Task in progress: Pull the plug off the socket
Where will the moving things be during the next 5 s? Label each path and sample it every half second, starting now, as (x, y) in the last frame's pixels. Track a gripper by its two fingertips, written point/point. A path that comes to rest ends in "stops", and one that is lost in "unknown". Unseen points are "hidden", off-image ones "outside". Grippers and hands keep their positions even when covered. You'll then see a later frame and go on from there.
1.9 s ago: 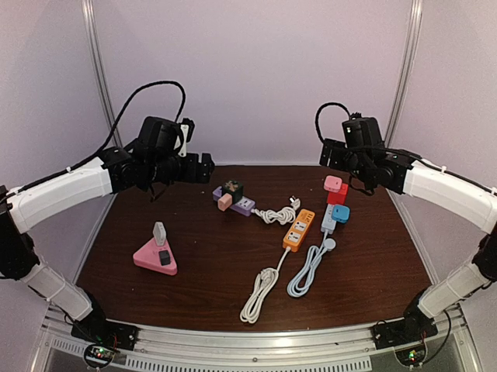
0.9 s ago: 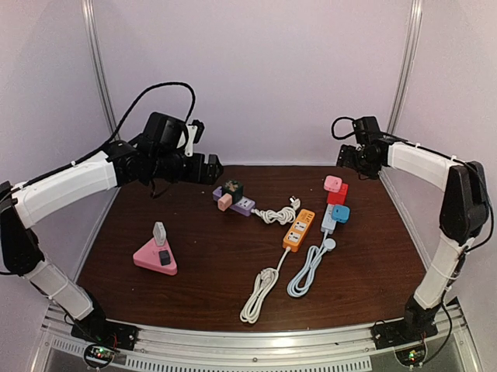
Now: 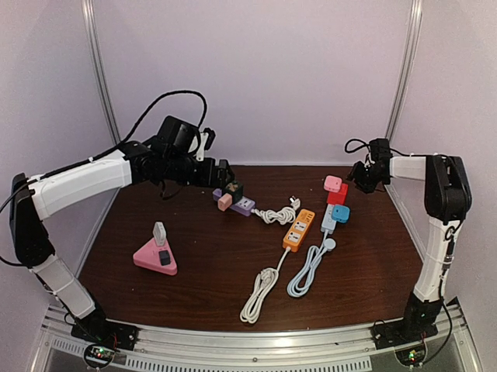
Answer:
pink square plug: (332, 184) (317, 191) (296, 205) (289, 210) (292, 215) (294, 217) (294, 216) stops
red cube socket: (338, 194) (325, 200) (307, 208) (302, 211) (307, 216) stops
blue square plug: (340, 213) (333, 217) (322, 224) (318, 226) (323, 229) stops
light blue power strip: (330, 215) (324, 223) (315, 232) (313, 235) (318, 238) stops
orange power strip: (299, 230) (297, 231) (289, 240) (286, 245) stops
robot's left gripper: (206, 177)/(233, 178) (213, 176)/(239, 176) (232, 188)/(257, 187) (257, 211)/(278, 204) (277, 216)/(296, 206) (279, 216)/(297, 205) (278, 219)/(296, 208) (278, 224)/(295, 212) (287, 228)/(304, 216) (293, 224)/(306, 211) (291, 223)/(300, 214)
robot's right gripper: (346, 178)/(355, 185) (336, 180)/(345, 188) (301, 191)/(309, 200) (294, 193)/(306, 202) (304, 204)/(318, 213) (305, 209)/(321, 218) (307, 214)/(323, 220) (309, 212)/(319, 217) stops

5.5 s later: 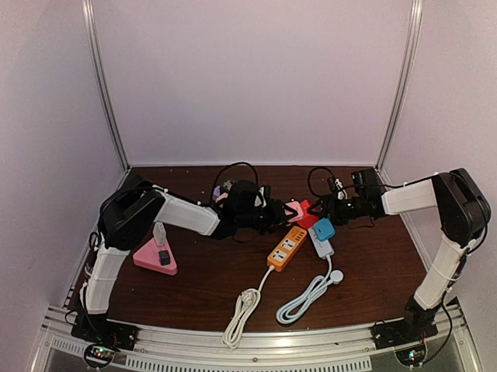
pink square plug: (294, 212) (293, 211) (289, 210) (287, 210) (280, 208) (267, 201) (220, 181) (183, 184) (179, 194) (179, 198) (179, 203)
robot's left gripper: (289, 220)/(296, 213) (292, 214)/(297, 208) (290, 215)/(293, 213) (288, 216)/(291, 213) (282, 213)/(285, 210) (269, 208)/(273, 205) (220, 186)/(224, 184) (178, 187)/(182, 185) (180, 199)/(183, 196) (179, 203)/(183, 199) (171, 206)/(183, 197)
robot's right gripper: (308, 212)/(317, 217) (306, 212)/(316, 217) (303, 212)/(316, 216) (301, 213)/(315, 215) (301, 211)/(316, 213) (301, 210)/(317, 213) (298, 205)/(320, 210) (299, 183)/(322, 190) (298, 180)/(320, 188) (299, 185)/(321, 192) (297, 185)/(319, 192)

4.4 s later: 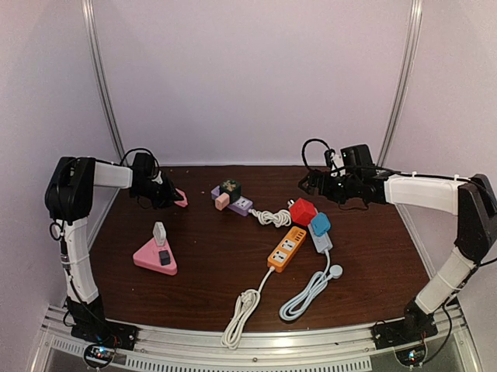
purple power strip: (232, 202) (232, 202) (232, 202) (232, 202) (232, 202) (232, 202) (232, 202) (232, 200) (233, 203) (231, 216) (225, 228)
dark green cube socket: (230, 191) (230, 191) (230, 191) (230, 191) (230, 191) (230, 191) (230, 191) (230, 191) (231, 194) (229, 205) (221, 217)
small peach plug: (222, 202) (222, 202) (222, 202) (222, 202) (222, 202) (222, 202) (222, 202) (223, 202) (223, 204) (220, 217) (212, 231)
robot's left gripper: (180, 202)/(183, 199) (172, 206)/(183, 197) (162, 195)/(179, 186) (195, 182)/(214, 183) (213, 186)/(229, 192) (218, 193)/(231, 199) (220, 196)/(228, 199) (222, 196)/(229, 199) (224, 198)/(230, 201) (220, 209)/(227, 212) (208, 225)/(214, 228)
robot's right gripper: (299, 185)/(321, 192) (297, 185)/(320, 192) (296, 187)/(319, 194) (296, 189)/(319, 195) (296, 191)/(319, 196) (296, 190)/(320, 195) (291, 182)/(314, 188) (290, 178)/(313, 184) (278, 173)/(302, 178) (261, 181)/(286, 184) (229, 201)/(253, 202)

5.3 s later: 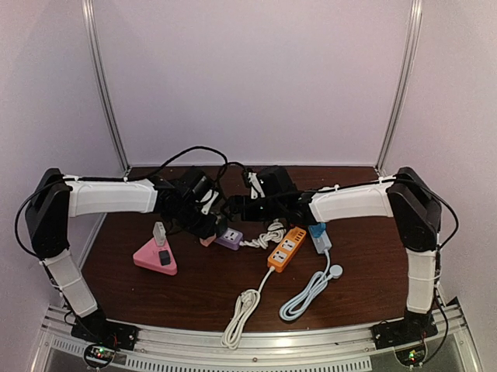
purple power strip: (221, 234) (220, 235) (220, 235) (219, 235) (219, 235) (218, 234) (216, 234) (215, 236) (213, 237) stops
dark green cube socket: (217, 224) (215, 225) (215, 225) (214, 225) (213, 225) (212, 224) (210, 224) (208, 226) (206, 228) (204, 229) (202, 229)
small peach plug: (207, 238) (208, 240) (208, 241) (208, 241) (207, 241) (206, 240) (204, 241) (201, 243) (199, 244) stops
robot's left gripper: (206, 230)/(213, 233) (200, 231)/(213, 236) (199, 235)/(212, 240) (204, 236)/(212, 239) (204, 236)/(212, 238) (204, 235)/(211, 238) (202, 236)/(210, 238) (199, 238)/(207, 240) (197, 239)/(205, 242) (195, 241)/(203, 243) (194, 243)/(202, 245)
robot's right gripper: (222, 210)/(245, 211) (219, 218)/(239, 219) (213, 222)/(231, 222) (210, 227)/(227, 225) (211, 228)/(227, 224) (212, 228)/(226, 223) (211, 228)/(225, 223) (209, 229)/(222, 223) (207, 230)/(221, 224) stops

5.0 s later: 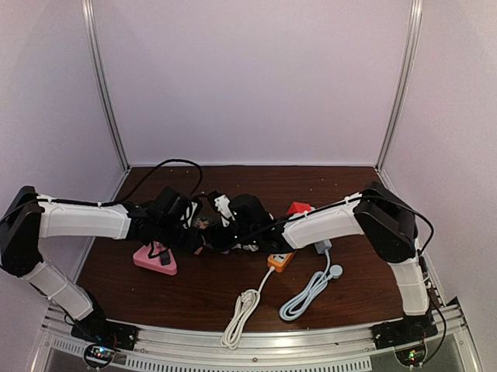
purple power strip: (210, 238) hidden hidden hidden hidden (216, 225) stops
dark green cube socket: (202, 229) (200, 230) (201, 230) (202, 230) (206, 224) (213, 213) stops
small peach plug: (196, 246) (194, 247) (194, 248) (194, 248) (191, 242) (188, 233) (170, 201) (161, 197) (159, 201) (159, 206) (158, 208)
robot's left gripper: (194, 243)/(202, 245) (191, 245)/(199, 247) (192, 245)/(199, 247) (192, 246)/(199, 248) (188, 256)/(195, 258) (185, 232)/(192, 234) (160, 193)/(168, 191) (161, 198)/(166, 194) (158, 204)/(162, 199) (157, 208)/(161, 204) (155, 210)/(160, 205)
robot's right gripper: (205, 232)/(219, 225) (203, 233)/(216, 226) (203, 234)/(217, 227) (204, 234)/(217, 227) (217, 228)/(231, 223) (224, 226)/(241, 220) (224, 209)/(250, 200) (231, 205)/(258, 197) stops

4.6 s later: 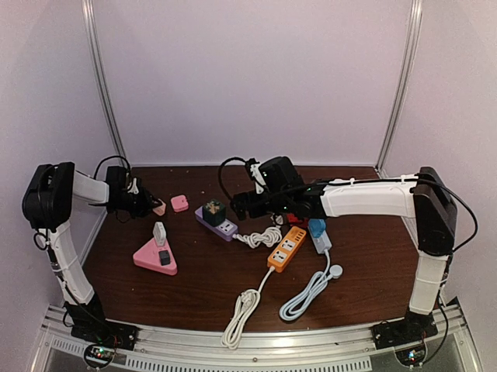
orange power strip: (287, 249) (287, 249) (287, 249) (287, 249) (287, 249) (287, 249) (294, 253) (297, 255) stops
purple power strip: (216, 224) (216, 224) (216, 224) (216, 224) (216, 224) (216, 224) (229, 235) (235, 243) stops
dark green cube socket: (214, 212) (214, 212) (214, 212) (214, 212) (214, 212) (214, 212) (226, 223) (232, 231) stops
robot's left gripper: (157, 208)/(161, 204) (154, 212)/(160, 206) (145, 209)/(157, 200) (152, 198)/(169, 193) (152, 199)/(169, 193) (156, 206)/(172, 200) (189, 213)/(193, 211) (218, 225)/(218, 225) (223, 231)/(223, 231) stops
robot's right gripper: (232, 205)/(260, 198) (233, 205)/(261, 198) (233, 205)/(261, 198) (233, 205)/(260, 197) (209, 209)/(233, 198) (209, 218)/(222, 211) (223, 231)/(237, 223) (229, 240)/(244, 232) stops

